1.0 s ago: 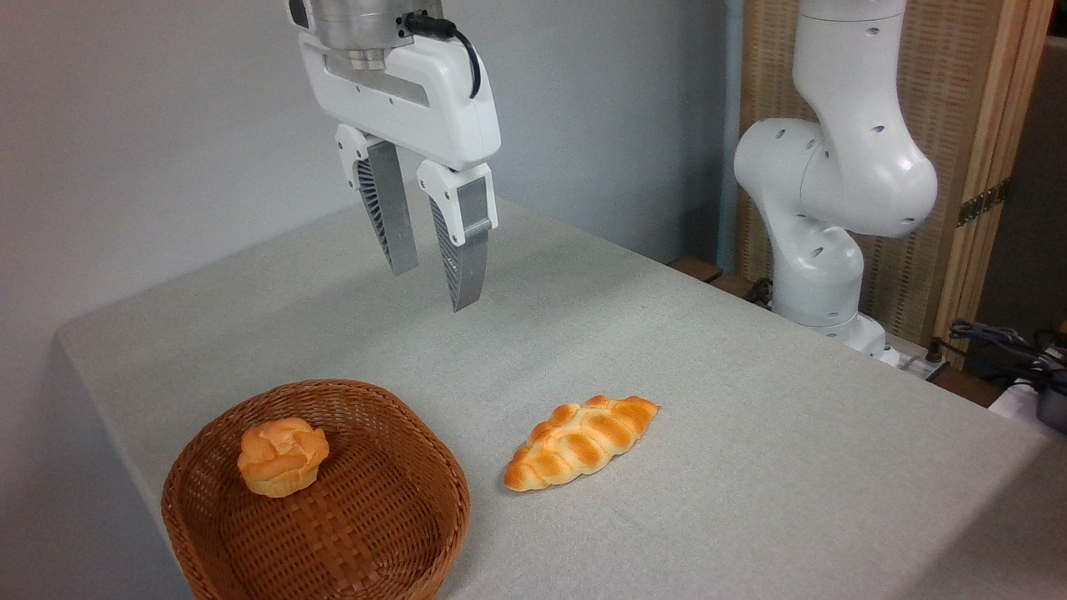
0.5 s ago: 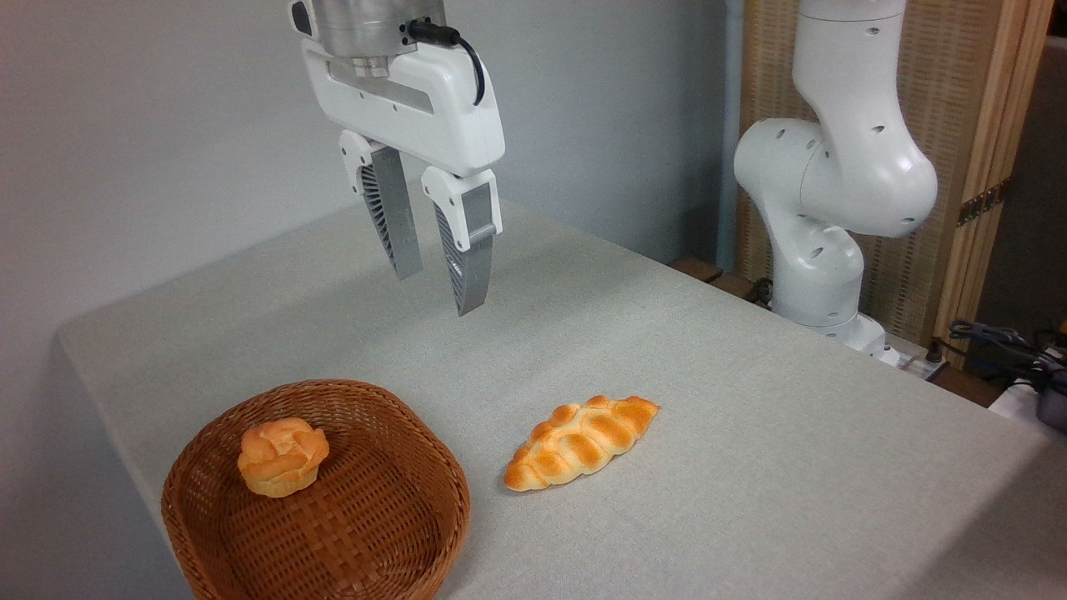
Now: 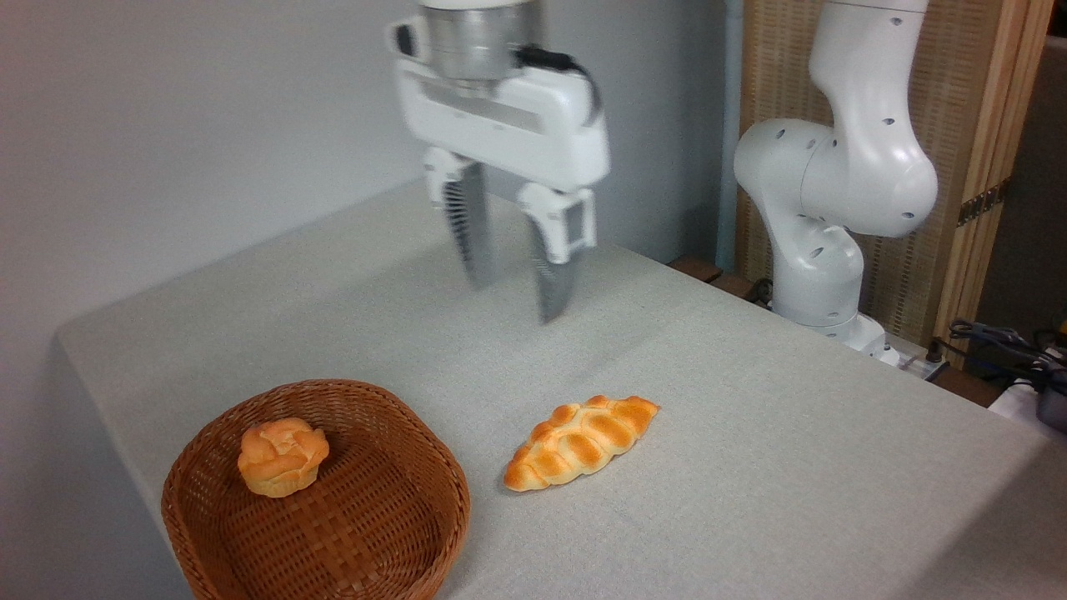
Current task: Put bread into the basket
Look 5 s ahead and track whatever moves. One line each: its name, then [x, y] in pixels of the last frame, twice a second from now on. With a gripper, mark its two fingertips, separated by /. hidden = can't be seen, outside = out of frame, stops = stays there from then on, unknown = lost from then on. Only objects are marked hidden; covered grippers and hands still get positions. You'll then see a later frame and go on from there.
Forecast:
long braided bread: [580, 442] [580, 442] [580, 442] [580, 442] [580, 442] [577, 442] [561, 380] [407, 414] [349, 469] [331, 514] [343, 525]
white gripper with grey fingers: [480, 285]/[552, 318] [570, 358]/[630, 395] [569, 380]/[624, 415] [568, 402]/[618, 435] [567, 423]/[612, 455] [572, 426]/[604, 447] [558, 364]/[587, 382] [420, 390]/[443, 411] [363, 448]/[380, 472] [337, 491]/[351, 523] [335, 453]/[362, 501]

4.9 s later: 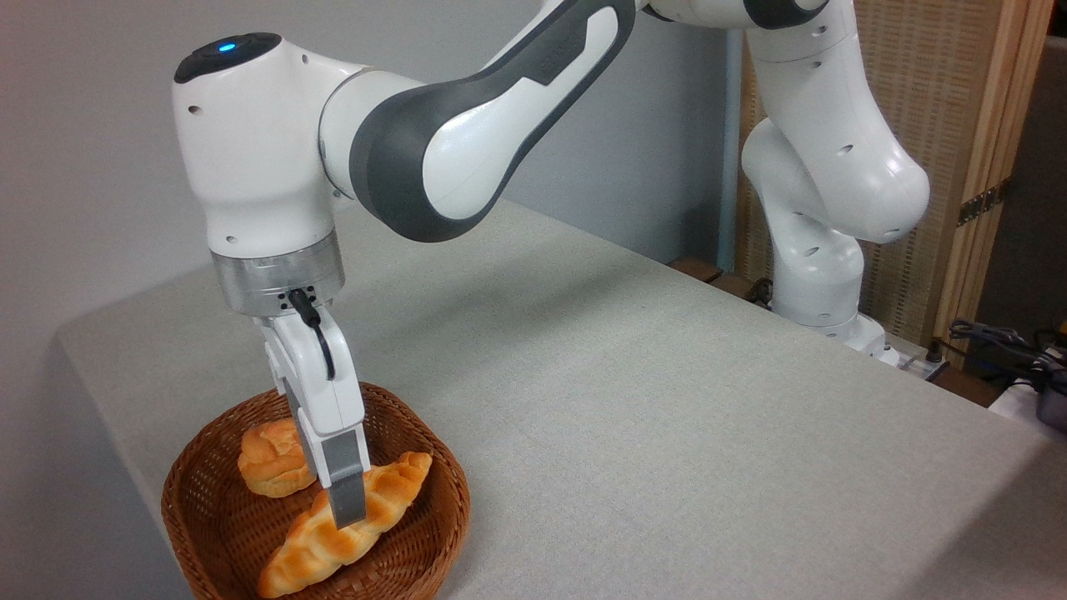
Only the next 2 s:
white gripper with grey fingers: [330, 477]/[350, 523] [357, 360]/[412, 413] [384, 311]/[440, 357] [399, 284]/[455, 325] [397, 288]/[453, 328]

